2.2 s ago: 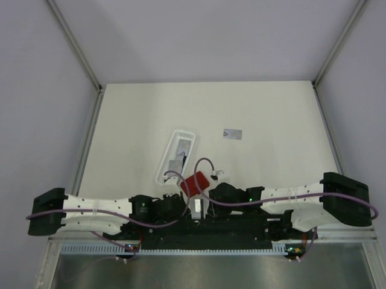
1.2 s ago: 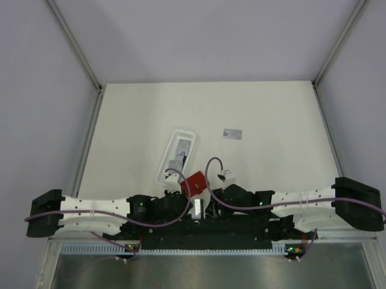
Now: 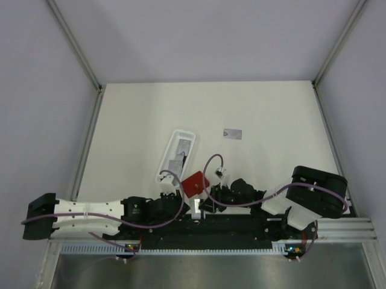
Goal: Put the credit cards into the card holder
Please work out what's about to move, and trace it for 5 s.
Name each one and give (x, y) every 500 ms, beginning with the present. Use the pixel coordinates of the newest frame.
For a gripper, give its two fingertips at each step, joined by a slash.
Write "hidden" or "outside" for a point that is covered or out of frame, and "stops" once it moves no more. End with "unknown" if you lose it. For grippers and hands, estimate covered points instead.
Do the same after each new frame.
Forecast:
silver card with black stripe: (198, 209) (197, 205) (208, 185) (206, 192) (206, 191) (211, 187) (217, 183) (223, 179) (231, 182) (233, 185) (233, 187)
robot's left gripper: (188, 207)/(189, 207) (186, 206)/(187, 207) (183, 194)/(195, 198) (195, 188)/(207, 201) (207, 196)/(207, 196) (208, 195)/(208, 195) (207, 192)/(210, 198) (185, 170)/(192, 173) (194, 171)/(194, 171) (191, 178)/(191, 178) (183, 173)/(183, 173)
robot's right gripper: (200, 206)/(204, 204) (201, 200)/(201, 200) (216, 171)/(216, 171) (210, 191)/(210, 191) (211, 190)/(210, 186) (212, 190)/(211, 187) (211, 188)/(211, 188) (224, 177)/(224, 177) (233, 181)/(233, 181) (234, 184)/(234, 184) (234, 186)/(234, 186)

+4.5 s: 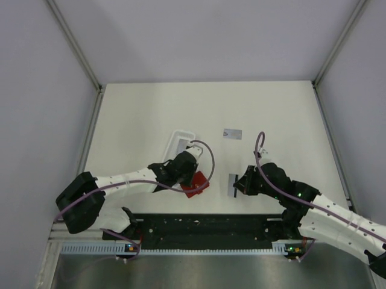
silver card with black stripe: (233, 185) (233, 187) (233, 188) (233, 189) (233, 189) (225, 183) (214, 183) (216, 185) (220, 189) (223, 193) (225, 196)
red card holder: (195, 184) (195, 184) (195, 185) (198, 187) (203, 190) stops
robot's left gripper: (191, 177)/(191, 177) (183, 173)/(183, 173) (185, 173)/(185, 173) (188, 181)/(188, 181) (194, 188)/(194, 188) (193, 184)/(193, 184) (187, 187)/(187, 187) (186, 188)/(186, 188) (187, 188)/(187, 188) (202, 187)/(202, 187) (218, 196)/(218, 196)
robot's right gripper: (234, 184)/(234, 184) (234, 186)/(234, 186) (235, 187)/(235, 187) (235, 187)/(235, 187) (235, 187)/(235, 187) (229, 182)/(229, 182) (212, 179)/(212, 179) (216, 184)/(216, 184) (226, 189)/(226, 189) (229, 192)/(229, 192) (226, 194)/(226, 194)

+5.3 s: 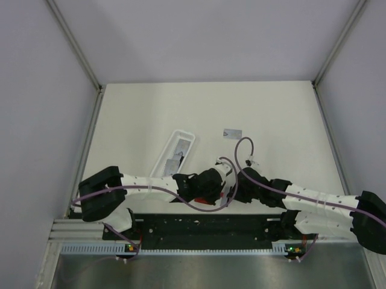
silver card with black stripe: (226, 196) (226, 196) (226, 196) (225, 193) (218, 186) (211, 178) (210, 181) (209, 183) (209, 186) (214, 186) (213, 187)
red card holder: (206, 191) (205, 190) (204, 187) hidden hidden (195, 186) (197, 186) (198, 187) stops
robot's left gripper: (219, 196)/(219, 196) (215, 192)/(215, 192) (207, 188)/(207, 188) (206, 186)/(206, 186) (198, 177)/(198, 177) (185, 178)/(185, 178) (186, 182)/(186, 182) (184, 185)/(184, 185) (188, 187)/(188, 187) stops
robot's right gripper: (228, 195)/(228, 195) (228, 195)/(228, 195) (228, 195)/(228, 195) (228, 188)/(228, 188) (222, 182)/(222, 182) (212, 176)/(212, 176) (213, 181)/(213, 181) (213, 185)/(213, 185) (212, 184)/(212, 184) (216, 184)/(216, 184) (218, 186)/(218, 186)

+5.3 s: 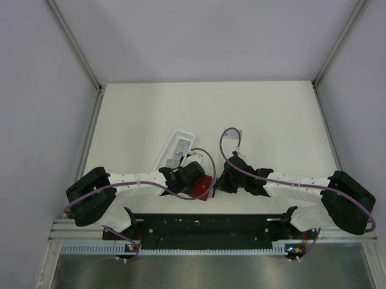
red card holder: (201, 187) (202, 187) (203, 187) (205, 187) (210, 187) (213, 188) (211, 188) stops
robot's left gripper: (189, 187)/(189, 187) (190, 186)/(190, 186) (192, 186)/(192, 186) (194, 187)/(194, 187) (197, 189)/(197, 189) (202, 192)/(202, 192) (199, 194)/(199, 194) (191, 190)/(191, 190) (210, 192)/(210, 192) (211, 195)/(211, 195) (202, 188)/(202, 188)
robot's right gripper: (214, 186)/(214, 186) (214, 186)/(214, 186) (215, 185)/(215, 185) (218, 185)/(218, 185) (216, 184)/(216, 184) (210, 183)/(210, 183) (207, 187)/(207, 187) stops

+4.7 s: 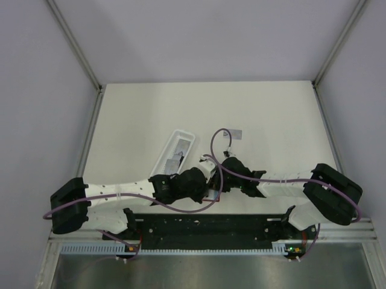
silver card with black stripe: (206, 186) (206, 187) (209, 188) (212, 185) (216, 186) (222, 189) (221, 189) (218, 188) (216, 187) (214, 188) (211, 188)
robot's left gripper: (207, 192)/(207, 192) (199, 186)/(199, 186) (198, 191)/(198, 191) (202, 192)/(202, 192) (202, 192)/(202, 192) (202, 192)/(202, 192) (203, 192)/(203, 192) (203, 193)/(203, 193) (203, 192)/(203, 192) (202, 193)/(202, 193) (200, 190)/(200, 190)
robot's right gripper: (206, 186)/(206, 186) (207, 186)/(207, 186) (209, 187)/(209, 187) (211, 186)/(211, 186) (222, 185)/(222, 185) (225, 188)/(225, 188) (224, 188)/(224, 188) (224, 189)/(224, 189) (218, 187)/(218, 187) (211, 189)/(211, 189) (208, 190)/(208, 190)

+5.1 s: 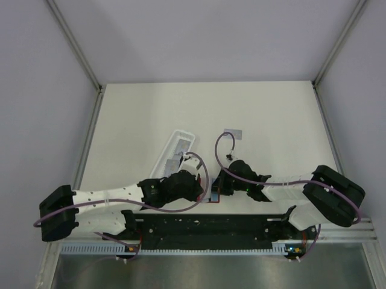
silver card with black stripe: (210, 188) (209, 187) (206, 186) (201, 187) (203, 189) (206, 190) (207, 190) (208, 190) (208, 185) (206, 181) (202, 184)
red card holder: (207, 190) (207, 189) (205, 189) (203, 189) (199, 190) (196, 190) (195, 190) (195, 190) (196, 190) (197, 190) (198, 189)
robot's left gripper: (202, 190)/(202, 190) (208, 196)/(208, 196) (208, 193)/(208, 193) (200, 191)/(200, 191) (192, 193)/(192, 193) (188, 194)/(188, 194) (186, 194)/(186, 194) (187, 193)/(187, 193) (187, 193)/(187, 193) (187, 193)/(187, 193) (192, 193)/(192, 193)
robot's right gripper: (208, 189)/(208, 189) (206, 187)/(206, 187) (203, 185)/(203, 185) (201, 187)/(201, 187) (201, 188)/(201, 188) (208, 189)/(208, 189) (209, 189)/(209, 189) (211, 189)/(211, 189) (213, 187)/(213, 187) (205, 178)/(205, 178) (204, 183)/(204, 183)

